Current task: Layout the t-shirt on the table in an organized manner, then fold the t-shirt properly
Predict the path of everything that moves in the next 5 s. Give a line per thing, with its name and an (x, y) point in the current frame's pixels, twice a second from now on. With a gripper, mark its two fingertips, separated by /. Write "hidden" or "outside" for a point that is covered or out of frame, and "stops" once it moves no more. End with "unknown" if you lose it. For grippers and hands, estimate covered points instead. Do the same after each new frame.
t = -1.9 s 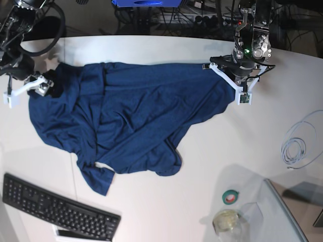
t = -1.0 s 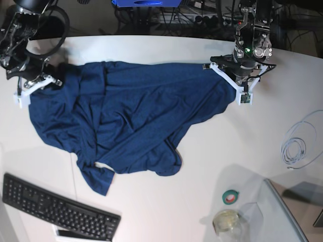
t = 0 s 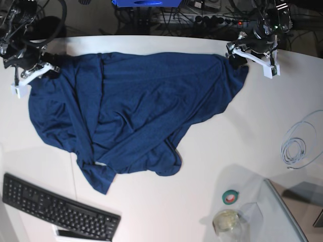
blue long-sleeved t-shirt: (129, 106) (129, 106) (129, 106) (129, 106) (128, 106) (125, 128) (108, 160) (104, 206) (118, 162) (127, 131) (129, 122)
robot's left gripper: (250, 59)/(233, 65) (242, 72)/(224, 77) (233, 73)/(233, 73) (245, 70)/(220, 76) (230, 83)/(226, 84) (242, 144)/(240, 144) (215, 228)/(213, 228) outside (242, 172)/(241, 172) (236, 106)/(235, 106) (237, 79)/(236, 79)
robot's right gripper: (54, 79)/(54, 78) (53, 79)/(52, 79) (52, 80)/(51, 79) (52, 80)/(51, 79) (52, 80)/(51, 79) (38, 129)/(37, 129) (5, 213)/(5, 213) outside outside (27, 85)/(27, 85) (27, 75)/(27, 75)

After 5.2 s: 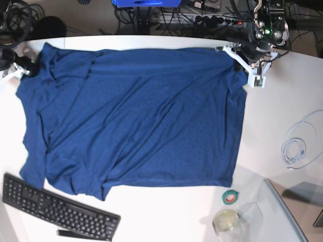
blue long-sleeved t-shirt: (130, 119) (131, 117) (131, 116) (130, 116) (130, 115) (130, 115) (130, 115) (130, 114) (130, 114) (131, 114) (134, 112)
robot's left gripper: (238, 67)/(236, 67) (269, 63)/(244, 63) (230, 92)/(230, 92) (235, 98)/(235, 98) (243, 91)/(243, 91) (261, 57)/(242, 61) (242, 41)/(230, 43) (244, 42)/(234, 43) (255, 53)/(238, 56) (250, 45)/(250, 45) (261, 38)/(260, 38)
robot's right gripper: (33, 77)/(24, 70) (14, 97)/(5, 91) (29, 87)/(29, 87) (17, 82)/(16, 82) (20, 94)/(19, 94) (22, 95)/(21, 94) stops

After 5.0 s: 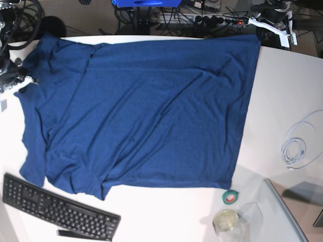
blue long-sleeved t-shirt: (134, 112) (134, 112) (134, 112) (132, 113) (127, 125) stops
robot's left gripper: (261, 38)/(260, 38) (262, 30)/(252, 32) (269, 81)/(269, 81) (234, 108)/(234, 108) (225, 132)/(225, 132) (248, 125)/(248, 125) (250, 84)/(250, 84) (237, 77)/(237, 77) (244, 76)/(244, 76) (239, 78)/(238, 78) (239, 78)/(239, 78)
robot's right gripper: (22, 93)/(22, 93) (24, 93)/(24, 93) (28, 114)/(25, 113) (30, 116)/(28, 116) (21, 124)/(19, 123) (5, 125)/(1, 123) (10, 83)/outside (15, 115)/(3, 108) (31, 147)/(18, 144) (33, 148)/(20, 145) (27, 145)/(27, 145)

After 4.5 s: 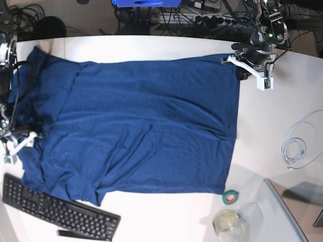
robot's left gripper: (239, 78)/(238, 78) (239, 78)/(239, 78) (239, 77)/(239, 77) (239, 77)/(239, 77) (239, 77)/(239, 77) (241, 78)/(241, 78) (242, 78)/(242, 78) (242, 78)/(242, 78) (241, 78)/(241, 78) (241, 78)/(241, 78) (241, 86)/(241, 86)
robot's right gripper: (33, 148)/(20, 145) (27, 145)/(27, 145) (45, 152)/(32, 150) (43, 144)/(38, 144) (46, 159)/(46, 159) (70, 158)/(70, 158) (99, 145)/(98, 145) (139, 143)/(138, 143) (157, 133)/(156, 133) (160, 125)/(144, 137) (23, 121)/(15, 118)

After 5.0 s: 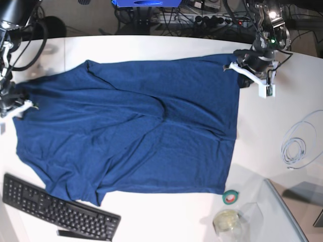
robot's left gripper: (241, 86)/(241, 86) (242, 85)/(242, 85) (261, 75)/(261, 75) (263, 74)/(262, 74) (262, 74)/(262, 74) (262, 73)/(262, 73) (262, 74)/(262, 74) (249, 66)/(249, 66) (257, 57)/(241, 60) (251, 56)/(238, 62) (237, 62)/(224, 66)
robot's right gripper: (23, 121)/(15, 118) (76, 141)/(68, 141) (100, 141)/(85, 144) (96, 151)/(96, 151) (148, 179)/(147, 179) (186, 194)/(184, 195) (200, 181)/(182, 195) (44, 163)/(27, 153) (7, 93)/(4, 79) (14, 93)/(11, 80) (20, 97)/(16, 84)

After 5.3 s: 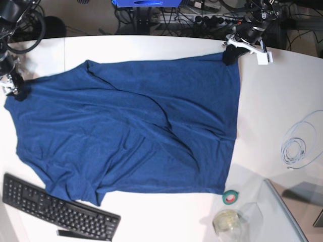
blue long-sleeved t-shirt: (127, 129) (128, 126) (129, 124) (130, 121) (131, 118) (131, 117) (131, 115) (133, 111) (136, 105) (135, 107) (135, 115)
robot's left gripper: (227, 61)/(226, 62) (233, 65)/(232, 66) (242, 67)/(241, 67) (242, 54)/(241, 54) (242, 52)/(241, 52) (241, 52)/(241, 52) (241, 49)/(241, 50) (245, 43)/(244, 43) (251, 41)/(251, 41) (252, 54)/(251, 54) (260, 63)/(260, 63)
robot's right gripper: (19, 100)/(15, 87) (18, 93)/(18, 93) (9, 90)/(9, 90) (10, 82)/(10, 81) (16, 76)/(16, 76) (22, 83)/(17, 67) (26, 74)/(25, 69) (28, 67)/(28, 67) (26, 62)/(26, 61) (27, 72)/(27, 72) (35, 89)/(35, 88)

